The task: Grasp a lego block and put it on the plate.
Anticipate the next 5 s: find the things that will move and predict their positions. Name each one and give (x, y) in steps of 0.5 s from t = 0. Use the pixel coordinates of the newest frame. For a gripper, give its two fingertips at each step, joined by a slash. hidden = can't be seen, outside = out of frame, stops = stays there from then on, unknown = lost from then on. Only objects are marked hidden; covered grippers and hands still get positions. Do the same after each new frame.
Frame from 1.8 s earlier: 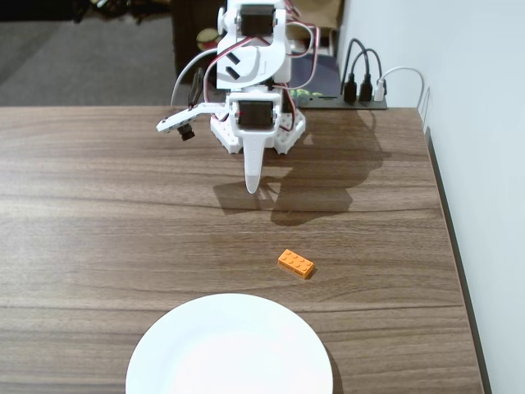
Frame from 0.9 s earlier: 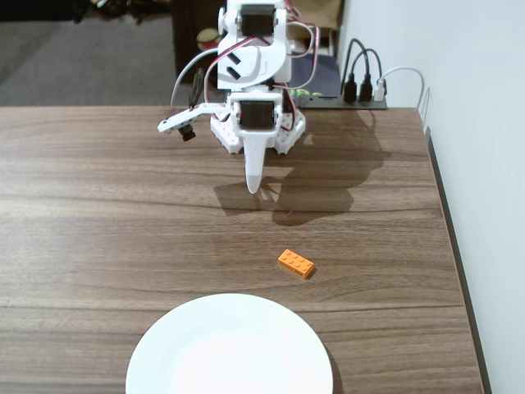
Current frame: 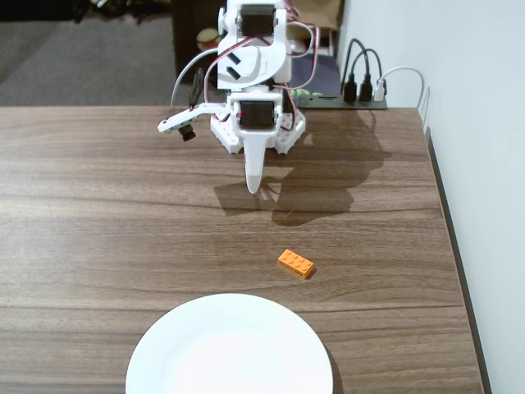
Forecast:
gripper: (253, 192)/(253, 192) (254, 192)/(254, 192) (253, 195)/(253, 195) (256, 204)/(256, 204) (260, 206)/(260, 206) (264, 218)/(264, 218) (270, 227)/(270, 227) (279, 240)/(279, 240) (289, 248)/(285, 251) (296, 253)/(280, 264) (304, 255)/(288, 266)

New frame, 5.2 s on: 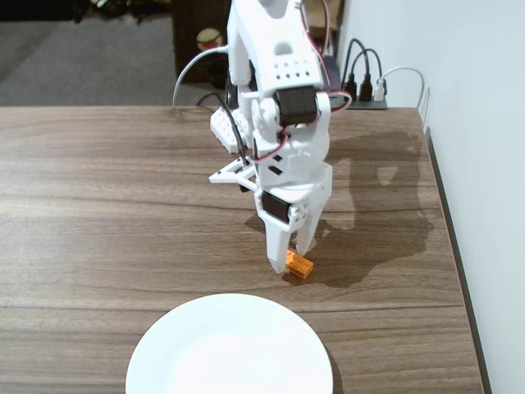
orange lego block: (296, 263) (294, 267) (294, 264) (280, 254) (245, 240) (200, 257) (198, 316) (222, 332) (226, 341) stops
gripper: (300, 259)/(284, 270) (297, 264)/(289, 269) (297, 264)/(289, 269) (299, 250)/(291, 255) (254, 231)/(248, 233) (201, 251)/(198, 250) (197, 316)/(193, 318) (228, 330)/(225, 335) (231, 330)/(220, 344) (233, 292)/(231, 294) (238, 233)/(238, 234)

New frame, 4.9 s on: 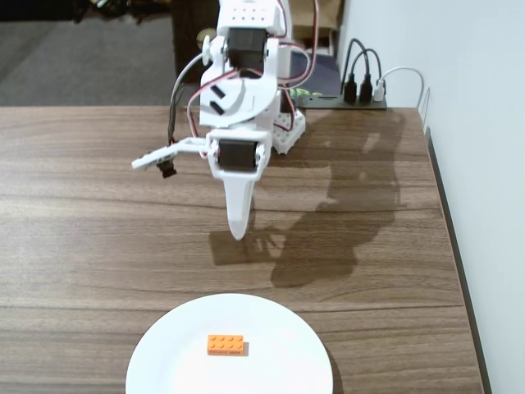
gripper: (237, 240)/(237, 240) (244, 223)/(244, 223) (253, 219)/(253, 219) (254, 208)/(254, 208) (252, 197)/(252, 197) stops

